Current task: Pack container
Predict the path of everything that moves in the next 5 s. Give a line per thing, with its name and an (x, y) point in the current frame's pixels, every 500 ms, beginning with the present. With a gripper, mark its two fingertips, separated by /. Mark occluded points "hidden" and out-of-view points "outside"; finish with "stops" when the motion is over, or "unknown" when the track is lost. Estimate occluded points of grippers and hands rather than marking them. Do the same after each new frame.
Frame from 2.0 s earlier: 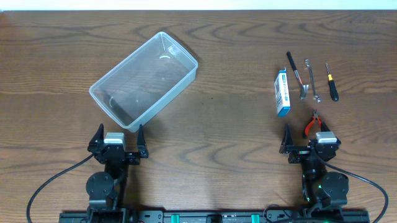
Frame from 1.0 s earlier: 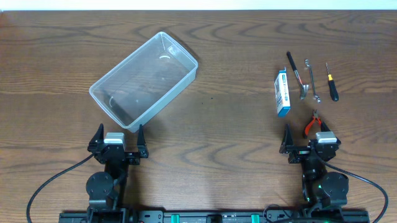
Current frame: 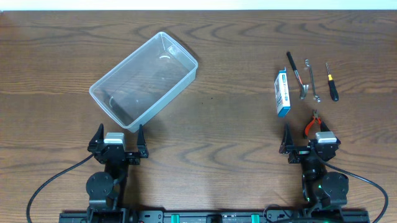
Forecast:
robot's left gripper: (108, 123)/(141, 125) (108, 123)/(141, 125) (108, 123)/(141, 125) (108, 123)/(142, 125) (108, 123)/(141, 125) (97, 111)/(134, 114) (80, 47)/(123, 51) (78, 47)/(121, 51) (98, 66)/(129, 69) (119, 83)/(135, 82) (128, 85)/(133, 84)
robot's right gripper: (286, 124)/(320, 123) (289, 121)/(324, 120) (314, 33)/(361, 32) (289, 2)/outside (277, 20)/(314, 14) (274, 34)/(309, 29) (245, 33)/(279, 22) (211, 51)/(225, 44) (198, 44)/(213, 35) (196, 53)/(209, 45) (196, 57)/(208, 48)

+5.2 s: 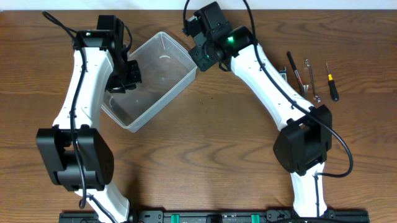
clear plastic container: (144, 81) (143, 81) (143, 81) (143, 81) (143, 81) (145, 81) (167, 78) (186, 72) (194, 78) (200, 85) (201, 85)
robot's left gripper: (130, 86)/(133, 85) (132, 85)/(134, 85) (132, 85)/(134, 85) (133, 88)/(135, 87) (135, 89)/(136, 89) (135, 90)/(136, 90) (140, 91)/(141, 91) (159, 91)/(160, 90) (178, 96)/(179, 96) (179, 96)/(180, 96) (172, 109)/(172, 109)
robot's right gripper: (194, 58)/(206, 50) (194, 72)/(204, 64) (192, 73)/(204, 63) (188, 63)/(201, 54) (182, 50)/(193, 43) (186, 64)/(194, 59) (211, 65)/(216, 62) (235, 63)/(235, 63) (243, 76)/(244, 76) (247, 82)/(263, 78) (239, 76)/(256, 71)

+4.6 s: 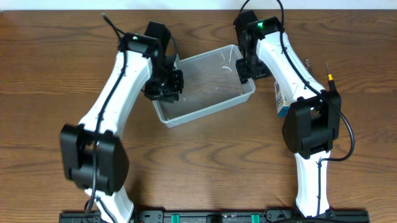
robot's left gripper: (178, 97)/(179, 97) (176, 114)/(176, 114) (181, 136)/(181, 136) (178, 134)/(179, 134) (177, 123)/(178, 123) (173, 120)/(173, 120) (172, 115)/(173, 115) (173, 112)/(174, 112) (168, 108)/(168, 109) (164, 112)/(165, 112) (149, 103)/(177, 105)
robot's right gripper: (246, 81)/(263, 76) (237, 74)/(255, 69) (237, 57)/(245, 54) (229, 67)/(230, 67) (232, 75)/(232, 75) (233, 85)/(233, 85) (234, 89)/(234, 89) (235, 96)/(235, 96) (236, 97)/(236, 97) (224, 96)/(242, 88) (220, 70)/(241, 60)

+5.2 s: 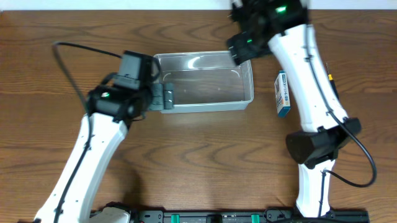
blue and white box: (282, 93) (282, 93) (282, 93) (282, 93) (283, 93) (283, 94) (283, 83) (266, 41) (213, 48) (208, 86) (209, 96)
robot's left gripper: (135, 91)/(167, 91) (103, 91)/(136, 84) stops
robot's right gripper: (241, 55)/(266, 46) (293, 43)/(324, 40) (288, 67)/(316, 65) (280, 84)/(303, 81) (276, 99)/(297, 97) (282, 98)/(288, 97) (281, 96)/(285, 96) (267, 29)/(273, 27) (215, 58)/(217, 53) (219, 94)/(219, 89) (217, 100)/(218, 86)

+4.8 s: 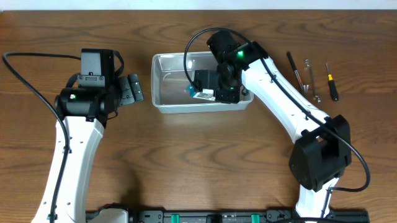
robot's right gripper: (219, 97)/(219, 92) (216, 101)/(218, 81) (214, 103)/(218, 79) (213, 106)/(216, 83) (209, 102)/(213, 81) (208, 102)/(214, 80) (211, 104)/(220, 79) (211, 112)/(219, 88) (204, 86)/(220, 59) (265, 66)/(296, 60) (300, 76)/(325, 76)

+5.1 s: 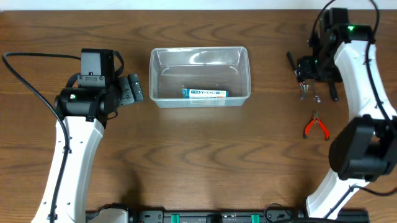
small black-handled hammer: (298, 76) (298, 76) (298, 76) (297, 76) (298, 75) (300, 70) (298, 36) (249, 30) (198, 65) (198, 81) (196, 79)
robot's right gripper: (299, 80)/(323, 80) (295, 80)/(315, 80) (292, 88)/(310, 87) (293, 92)/(308, 92) (299, 92)/(304, 92) (301, 90)/(304, 89) (312, 49)/(315, 49) (248, 50)/(250, 48) (221, 78)/(221, 75) (222, 89)/(223, 86) (221, 87)/(221, 84)

